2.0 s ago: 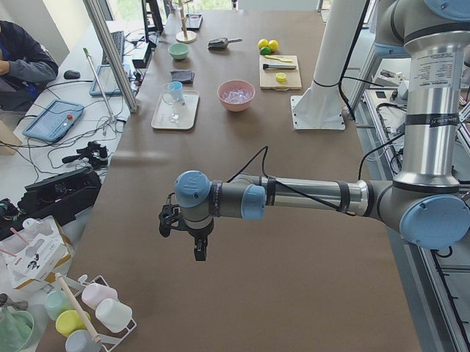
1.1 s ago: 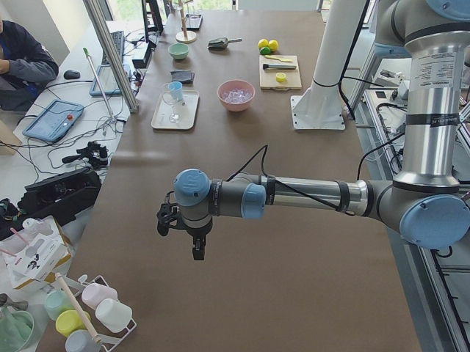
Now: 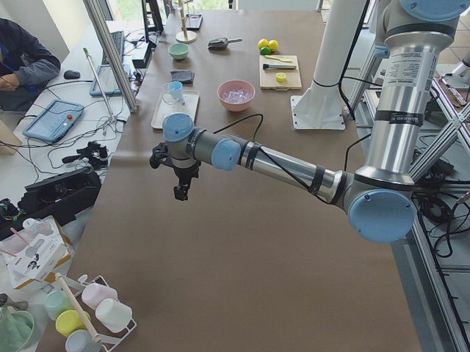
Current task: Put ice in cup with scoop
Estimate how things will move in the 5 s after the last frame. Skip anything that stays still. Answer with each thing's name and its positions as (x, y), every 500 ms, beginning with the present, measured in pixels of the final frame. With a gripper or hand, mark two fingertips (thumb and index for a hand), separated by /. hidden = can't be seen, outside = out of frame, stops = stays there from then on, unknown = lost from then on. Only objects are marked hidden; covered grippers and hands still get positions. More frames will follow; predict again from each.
metal scoop: (222, 43) (222, 43) (222, 43) (222, 43) (222, 43) (219, 39) (213, 31) (213, 31) (216, 38) (220, 45) (224, 51)
left gripper: (184, 200)/(178, 197) (193, 180)/(187, 177) (202, 159)/(196, 156) (210, 141)/(204, 139) (216, 130)/(210, 128) (221, 121)/(214, 120) (223, 118)/(216, 117) stops
right gripper: outside outside outside (233, 40)/(233, 36) (235, 43)/(235, 38) (234, 40)/(234, 36) (230, 32)/(230, 28) (227, 30)/(227, 26) (227, 31)/(225, 29) (226, 33)/(223, 33) (228, 37)/(224, 37)
human hand: (3, 78)/(0, 85) (6, 84)/(2, 91) (10, 91)/(4, 96) (12, 95)/(5, 100) (12, 95)/(5, 100) (11, 94)/(4, 99) (9, 92)/(2, 97) outside outside outside outside

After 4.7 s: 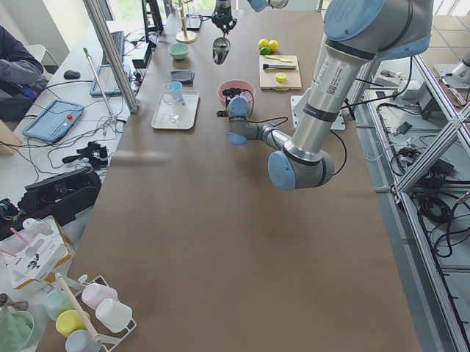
metal scoop: (221, 48) (225, 53) (229, 58) (232, 65) (233, 72) (233, 77) (233, 79) stops
right gripper: (226, 34)/(222, 34) (229, 39)/(225, 39) (231, 43)/(227, 43) (233, 51)/(228, 51) (233, 58)/(229, 58) (234, 64)/(230, 64) (235, 68)/(230, 68) stops

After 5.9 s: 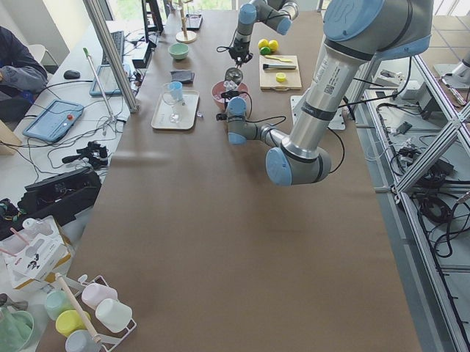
metal scoop: (234, 76) (233, 71) (230, 68) (219, 68) (209, 69) (196, 68) (183, 66) stops
left gripper: (222, 117)/(216, 117) (222, 120)/(216, 120) (222, 123)/(215, 123) (221, 124)/(215, 124) (221, 124)/(214, 124) (220, 125)/(213, 124) (217, 126)/(210, 125) (200, 136)/(194, 135) (180, 162)/(174, 160) (169, 194)/(164, 190) (162, 226)/(158, 222)
right gripper: (240, 66)/(236, 65) (240, 64)/(236, 63) (239, 62)/(235, 61) (232, 64)/(229, 61) (225, 65)/(222, 61) (215, 64)/(213, 60) (204, 60)/(201, 55) (205, 56)/(202, 52) (202, 56)/(200, 52) stops

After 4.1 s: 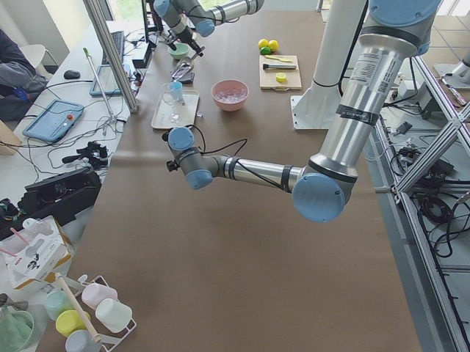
metal scoop: (184, 67) (183, 68) (182, 69) (179, 62) (175, 49) (189, 43) (204, 38) (218, 33) (223, 47) stops
left gripper: (173, 171)/(168, 168) (167, 203)/(162, 199) (160, 235)/(157, 231) (173, 255)/(170, 251) (197, 268)/(197, 262) (199, 268)/(198, 263) (200, 268)/(199, 263) (200, 268)/(200, 262) (199, 266)/(198, 260) stops
right gripper: (201, 56)/(199, 52) (200, 55)/(198, 51) (199, 55)/(197, 51) (196, 47)/(194, 44) (193, 35)/(191, 32) (207, 34)/(206, 31) (221, 34)/(221, 30) (235, 34)/(235, 29) (239, 45)/(239, 41) stops

